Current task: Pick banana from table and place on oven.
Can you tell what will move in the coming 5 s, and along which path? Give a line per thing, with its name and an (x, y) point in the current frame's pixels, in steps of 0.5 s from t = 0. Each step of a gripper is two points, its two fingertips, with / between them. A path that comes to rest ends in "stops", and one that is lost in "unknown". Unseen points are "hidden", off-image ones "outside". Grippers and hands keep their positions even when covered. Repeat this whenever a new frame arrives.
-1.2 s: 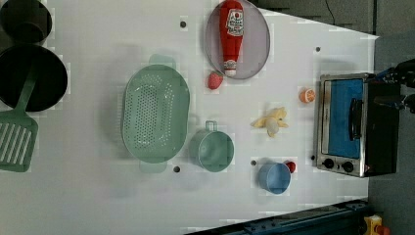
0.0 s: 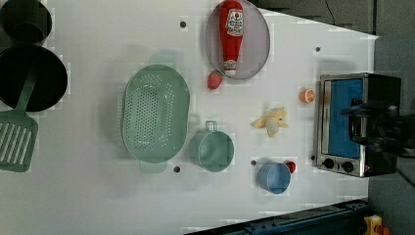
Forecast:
peeled toy banana: (271, 122) (271, 122) (271, 122) (271, 122) (276, 121) (297, 116) (331, 119) (367, 124) (396, 130) (391, 132) (390, 124)
black robot gripper: (340, 112)/(353, 139) (298, 113)/(312, 137) (276, 118)/(290, 139) (264, 122)/(274, 136) (268, 122)/(276, 131) (292, 116)/(300, 126) (328, 119)/(336, 129) (364, 124)/(373, 134) (394, 129)/(402, 139) (387, 132)/(396, 141) (392, 120)/(402, 134)

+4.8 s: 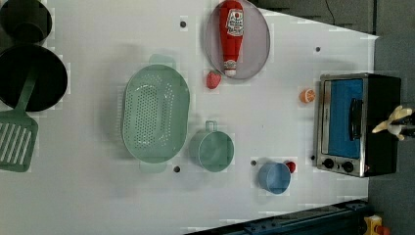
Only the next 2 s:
peeled toy banana: (394, 123) (384, 127) stops
black robot gripper: (391, 123)/(399, 132) (393, 116)/(406, 135) (373, 105)/(386, 127) (388, 113)/(400, 138) (403, 127)/(413, 149)

